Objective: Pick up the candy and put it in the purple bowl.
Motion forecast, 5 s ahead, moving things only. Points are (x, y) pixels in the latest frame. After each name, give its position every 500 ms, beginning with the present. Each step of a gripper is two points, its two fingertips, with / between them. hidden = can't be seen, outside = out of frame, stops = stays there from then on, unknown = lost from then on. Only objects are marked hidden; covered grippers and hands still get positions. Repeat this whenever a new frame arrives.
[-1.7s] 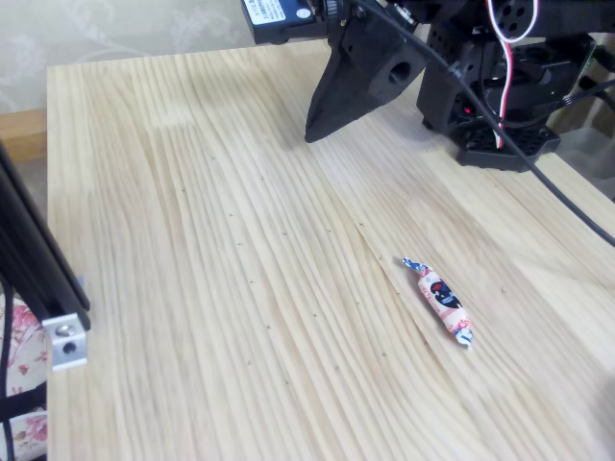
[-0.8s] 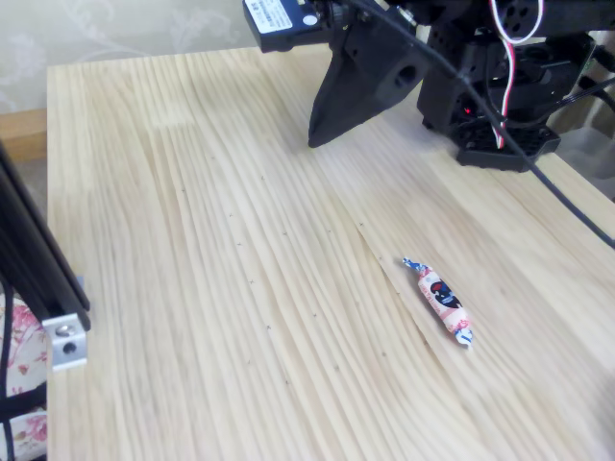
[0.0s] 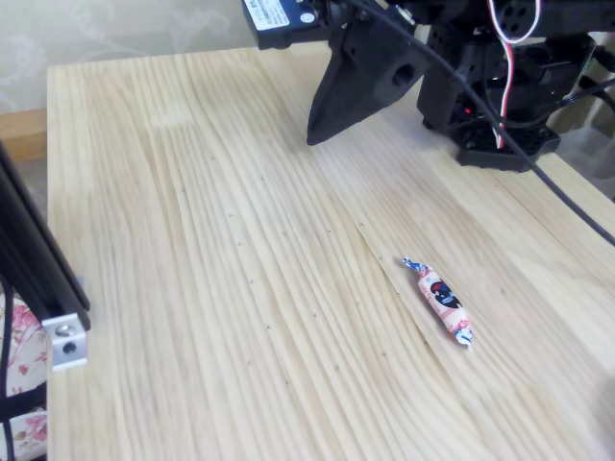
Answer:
black robot gripper: (307, 141)/(310, 144) (313, 145)/(316, 149) (318, 150)/(322, 154) (324, 154)/(328, 159) (300, 108)/(305, 114) (381, 141)/(394, 146) (463, 175)/(484, 178) (435, 227)/(483, 227) (413, 271)/(481, 268) (417, 280)/(472, 278) (421, 290)/(464, 288)

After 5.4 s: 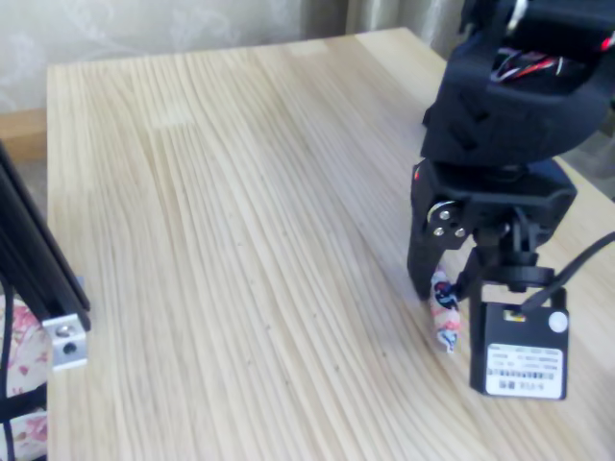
pink and blue wrapped candy: (443, 303) (486, 261) (521, 229) hidden hidden hidden hidden hidden hidden hidden hidden
black robot gripper: (424, 298)/(457, 296) (463, 259)/(500, 257) (495, 229)/(533, 227) outside outside outside outside outside outside (304, 117)/(308, 123) (308, 125)/(312, 130)

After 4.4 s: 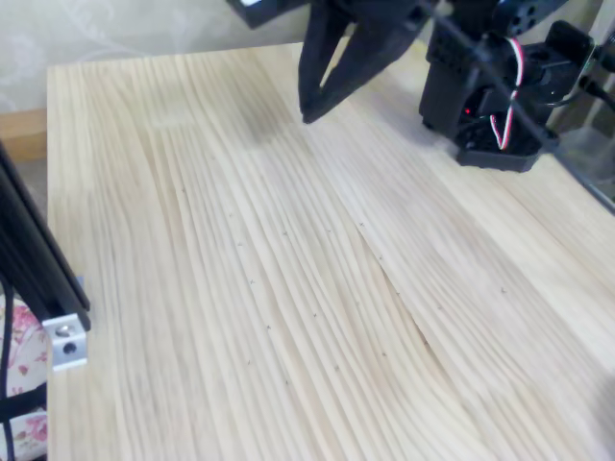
black robot gripper: (303, 115)/(307, 122) (307, 124)/(311, 129) (311, 132)/(314, 135) stops

